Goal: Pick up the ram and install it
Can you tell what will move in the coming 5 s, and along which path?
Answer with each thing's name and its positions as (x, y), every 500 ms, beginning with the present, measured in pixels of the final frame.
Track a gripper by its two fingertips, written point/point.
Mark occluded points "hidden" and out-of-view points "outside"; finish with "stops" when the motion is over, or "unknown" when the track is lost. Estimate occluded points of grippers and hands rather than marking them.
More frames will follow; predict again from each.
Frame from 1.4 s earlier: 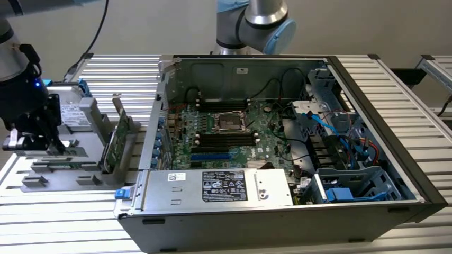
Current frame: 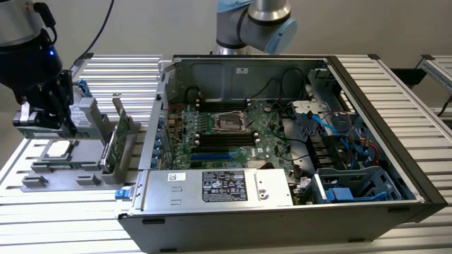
green RAM stick: (59, 133) (69, 129) (79, 125) (88, 122) (98, 118) (109, 114) (120, 110) (133, 108) (146, 106) (159, 104) (172, 103)
gripper: (70, 132)/(69, 133) (79, 127)/(78, 129) (89, 124)/(88, 125) (100, 120)/(99, 121) (110, 116)/(110, 117) (120, 112)/(120, 113) (131, 109)/(131, 110) (143, 107)/(143, 108) (155, 105)/(155, 107) (168, 104)/(167, 105) (180, 102)/(180, 104)

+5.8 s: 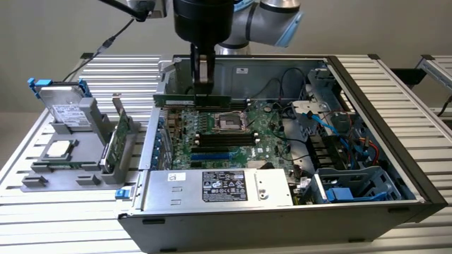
green RAM stick: (192, 101) (205, 99) (213, 96) (219, 92) (222, 88) (225, 84) (228, 83) stops
gripper: (200, 100)/(200, 102) (212, 98)/(212, 100) (221, 95)/(221, 97) (227, 91)/(227, 93) (230, 87)/(230, 89) (231, 83)/(232, 84) (236, 81)/(236, 82) stops

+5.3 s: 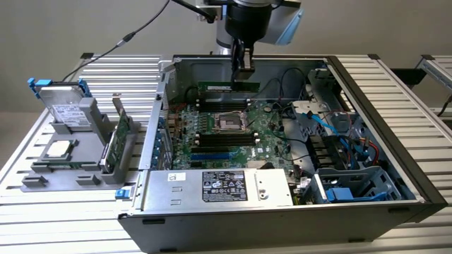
green RAM stick: (229, 87) (229, 91) (228, 95) (228, 99) (228, 102) (228, 104) (228, 107) (228, 110) (228, 112) (228, 115) (229, 117)
gripper: (235, 86)/(235, 87) (235, 90)/(235, 91) (235, 94)/(235, 95) (235, 97)/(235, 98) (234, 101)/(235, 102) (235, 103)/(235, 104) (235, 106)/(235, 107) (234, 109)/(235, 110) (234, 112)/(235, 113) (235, 114)/(235, 115) (235, 116)/(235, 117)

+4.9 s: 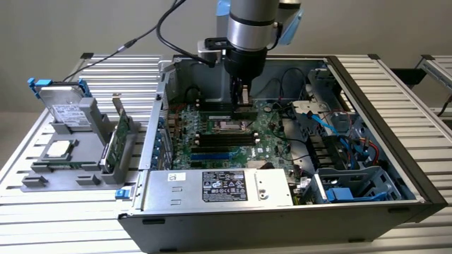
green RAM stick: (229, 116) (229, 120) (229, 123) (228, 126) (228, 130) (227, 132) (227, 134) stops
gripper: (235, 115)/(235, 116) (235, 119)/(235, 120) (235, 122)/(235, 123) (235, 126)/(235, 127) (235, 129)/(235, 130) (234, 132)/(234, 133) stops

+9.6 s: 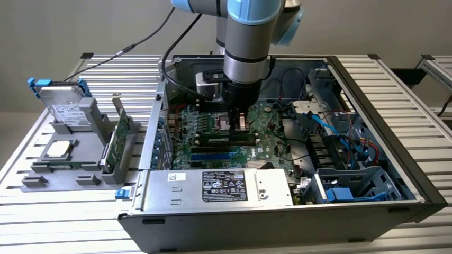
gripper: (233, 138)/(233, 139) (233, 137)/(233, 139) (232, 134)/(234, 142) (232, 131)/(234, 144) (232, 128)/(235, 143) (232, 125)/(235, 139) (232, 122)/(236, 136) (233, 126)/(235, 133) (234, 129)/(234, 130) stops

